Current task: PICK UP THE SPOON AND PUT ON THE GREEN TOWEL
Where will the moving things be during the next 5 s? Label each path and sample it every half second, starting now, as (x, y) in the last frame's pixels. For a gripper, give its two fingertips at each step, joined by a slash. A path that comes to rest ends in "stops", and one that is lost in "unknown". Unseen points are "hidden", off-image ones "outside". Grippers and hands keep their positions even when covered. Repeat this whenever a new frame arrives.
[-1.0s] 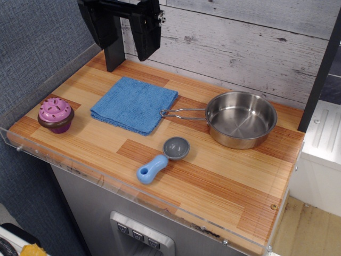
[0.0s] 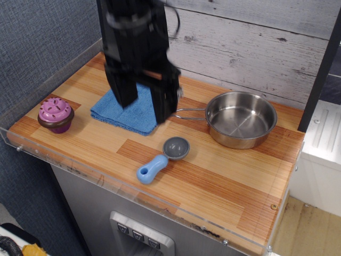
spoon with blue handle and grey bowl: (163, 159) (163, 159) (163, 159) (164, 161) (167, 165) (160, 111) (109, 77) (118, 90) (131, 91) (133, 96) (135, 101)
black robot gripper: (125, 106)/(162, 123) (122, 145)/(156, 164) (131, 171)/(163, 191) (136, 181)/(166, 200) (143, 188)/(161, 199) (136, 133)/(153, 142) (91, 99)/(108, 103) (100, 110)/(116, 115) (112, 110)/(127, 115) (104, 97)/(128, 104) (95, 85)/(128, 94)

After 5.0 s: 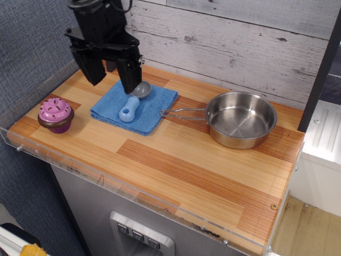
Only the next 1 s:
black robot gripper: (95, 85)/(128, 94) (90, 94)/(122, 105) (88, 95)/(120, 107)

